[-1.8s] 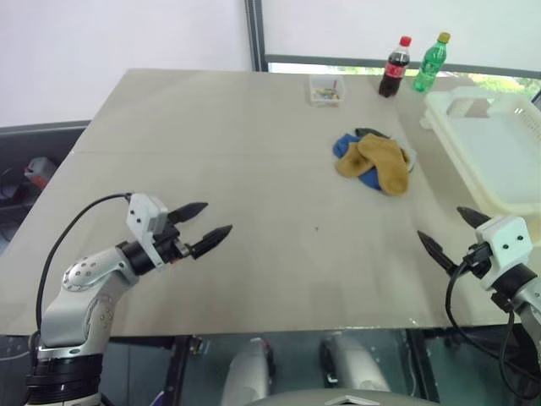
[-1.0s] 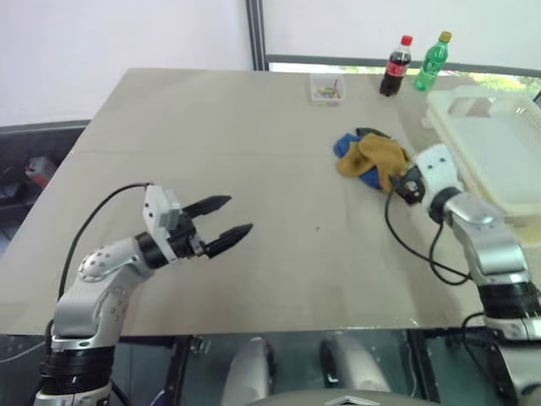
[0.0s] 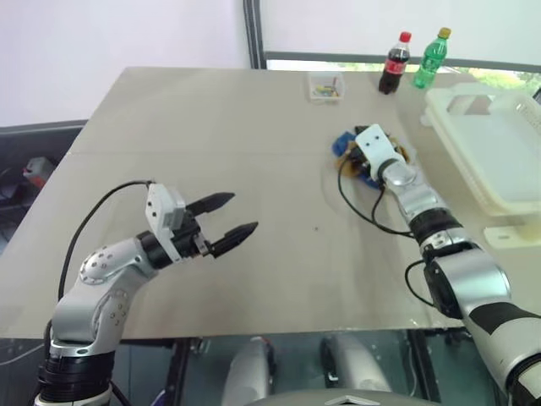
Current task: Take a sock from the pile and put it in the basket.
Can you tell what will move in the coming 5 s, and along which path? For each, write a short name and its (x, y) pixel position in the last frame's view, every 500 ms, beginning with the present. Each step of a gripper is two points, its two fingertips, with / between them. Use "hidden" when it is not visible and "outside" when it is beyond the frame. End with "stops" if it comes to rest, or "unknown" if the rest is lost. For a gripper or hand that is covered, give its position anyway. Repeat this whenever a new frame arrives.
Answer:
mustard yellow sock: (382, 160) (363, 171) (341, 189) (320, 224) (311, 244) (310, 242) (281, 233) (257, 225) (302, 246) (321, 253) (331, 251)
mustard yellow sock: (372, 156) (375, 156) (377, 156) (374, 157) (375, 158) (376, 158) (378, 159) (382, 159) stops
blue sock: (363, 160) (365, 159) (368, 158) (367, 160) (369, 161) (371, 162) (372, 162) (375, 163) stops
dark green and grey sock: (386, 148) (388, 149) (390, 149) (389, 149) (391, 150) (393, 152) (395, 152) (398, 152) stops
left gripper: (235, 195)/(259, 222) (234, 195)/(258, 223) (233, 195)/(258, 223) (236, 213)/(258, 238) (245, 223)/(265, 245) (258, 221)/(271, 238) (239, 215)/(246, 223) (233, 207)/(235, 210) (324, 245)/(326, 248) (327, 229)/(333, 242) (315, 223)/(322, 237)
right gripper: (356, 151)/(367, 143) (338, 161)/(344, 157) (316, 180)/(320, 178) (301, 228)/(305, 213) (318, 261)/(324, 238) (363, 266)/(373, 244) (364, 261)/(375, 237) (368, 258)/(381, 235) (376, 259)/(392, 239) (368, 261)/(383, 243) (365, 256)/(377, 242)

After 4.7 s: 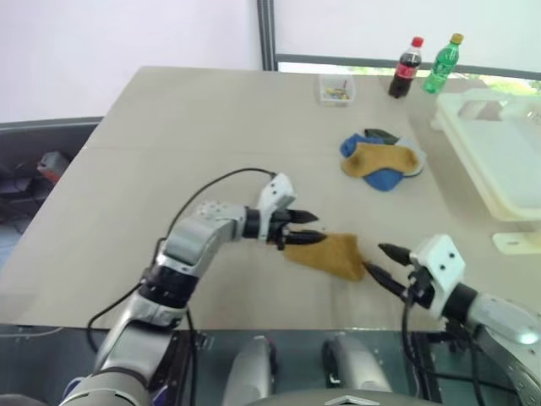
mustard yellow sock: (326, 254) (334, 249) (342, 244) (343, 244) (347, 248) (347, 246) (347, 246) (341, 244) (342, 244) (350, 246) (348, 247)
mustard yellow sock: (380, 159) (386, 161) (392, 163) (383, 160) (391, 158) (390, 159) (388, 160) (299, 184) (307, 182) (369, 161) (394, 156)
blue sock: (373, 162) (379, 165) (385, 167) (377, 164) (383, 162) (382, 162) (379, 163) (292, 190) (291, 189) (354, 166) (379, 161)
dark green and grey sock: (396, 152) (403, 154) (409, 156) (399, 154) (407, 152) (405, 152) (405, 152) (400, 151) (400, 153) (407, 157) (423, 155)
left gripper: (319, 218)/(327, 236) (312, 225)/(319, 238) (305, 233)/(311, 239) (272, 204)/(291, 225) (261, 193)/(282, 214) (257, 188)/(283, 215) (260, 191)/(285, 218) (232, 189)/(259, 211) (233, 197)/(260, 218) (238, 192)/(265, 213) (244, 190)/(271, 211)
right gripper: (363, 262)/(378, 244) (366, 252)/(376, 240) (369, 242)/(374, 236) (373, 215)/(397, 189) (349, 172)/(365, 159) (353, 167)/(358, 162) (348, 168)/(353, 164) (263, 187)/(266, 184) (287, 197)/(290, 194) (342, 169)/(347, 165) (372, 162)/(377, 156)

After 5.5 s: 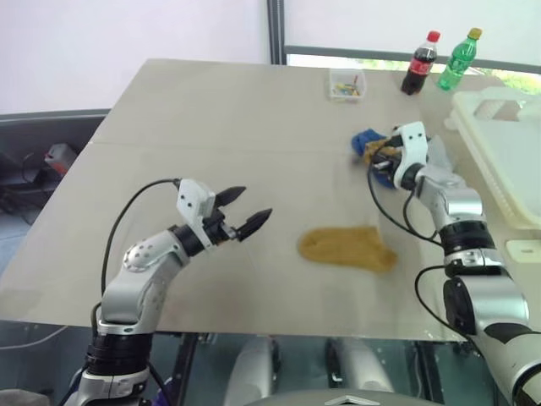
mustard yellow sock: (392, 154) (334, 157) (287, 154) (314, 206) (310, 206) (315, 204) (324, 196) (338, 216) (344, 239) (346, 246) (348, 247)
left gripper: (246, 188)/(272, 209) (242, 188)/(268, 208) (234, 188)/(260, 207) (254, 195)/(278, 213) (276, 207)/(300, 222) (279, 209)/(290, 215) (282, 198)/(284, 201) (290, 219)/(291, 221) (295, 238)/(298, 242) (292, 236)/(300, 248) (298, 234)/(304, 243)
right gripper: (375, 155)/(380, 151) (320, 146)/(323, 142) (306, 127)/(309, 124) (338, 198)/(341, 195) (346, 188)/(372, 173) (339, 189)/(351, 182) (343, 184)/(345, 182) (361, 204)/(364, 201) (371, 230)/(377, 227) (374, 243)/(391, 233) (371, 239)/(384, 231)

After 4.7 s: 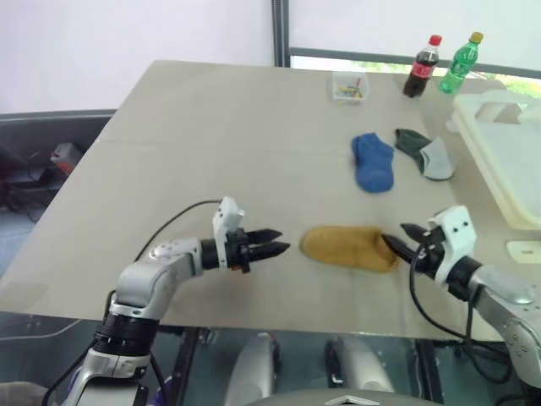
mustard yellow sock: (349, 248) (348, 248) (348, 248) (349, 248) (353, 248) (362, 248) (371, 249) (371, 249) (371, 249) (376, 250) (395, 240)
mustard yellow sock: (349, 247) (348, 246) (348, 246) (349, 246) (353, 246) (362, 245) (371, 247) (371, 247) (371, 247) (376, 249) (395, 238)
blue sock: (374, 162) (372, 163) (372, 164) (374, 164) (374, 164) (374, 164) (378, 166) (378, 166) (376, 168) (377, 172) (377, 174)
dark green and grey sock: (426, 155) (424, 156) (425, 157) (426, 157) (426, 157) (426, 157) (430, 159) (429, 158) (427, 161) (426, 167) (427, 169)
left gripper: (282, 233)/(290, 245) (308, 235)/(313, 242) (313, 233)/(320, 240) (309, 234)/(317, 243) (336, 242)/(337, 245) (360, 242)/(361, 245) (385, 241)/(387, 244) (366, 238)/(372, 248) (335, 231)/(345, 253) (319, 225)/(329, 256) (313, 214)/(324, 250)
right gripper: (381, 235)/(401, 225) (364, 241)/(373, 235) (355, 245)/(357, 242) (355, 246)/(358, 243) (355, 247)/(358, 244) (358, 250)/(360, 246) (379, 254)/(382, 251) (370, 239)/(389, 225) (359, 235)/(385, 215) (365, 247)/(385, 230) (386, 241)/(402, 229)

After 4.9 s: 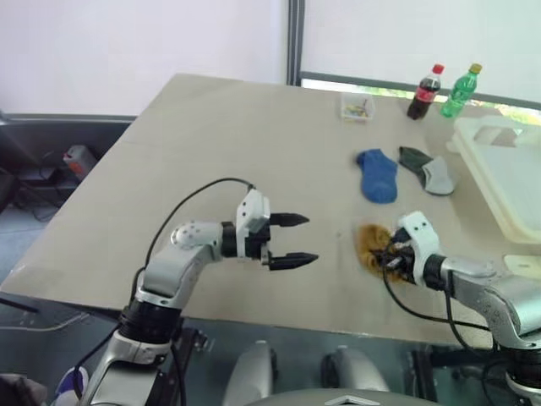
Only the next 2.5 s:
mustard yellow sock: (380, 250) (455, 196) (529, 142) (520, 151) (519, 153) (519, 156)
mustard yellow sock: (380, 249) (455, 195) (529, 140) (520, 148) stops
blue sock: (378, 175) (375, 168) (373, 162) stops
dark green and grey sock: (427, 171) (426, 162) (426, 153) stops
left gripper: (309, 220)/(319, 256) (329, 192)/(344, 225) (348, 165)/(370, 194) (357, 156)/(380, 190) (314, 173)/(334, 205) (270, 192)/(289, 219)
right gripper: (371, 252)/(388, 240) (447, 198)/(459, 186) (522, 144)/(531, 131) (500, 156)/(516, 147) (450, 195)/(479, 177) (402, 234)/(434, 210)

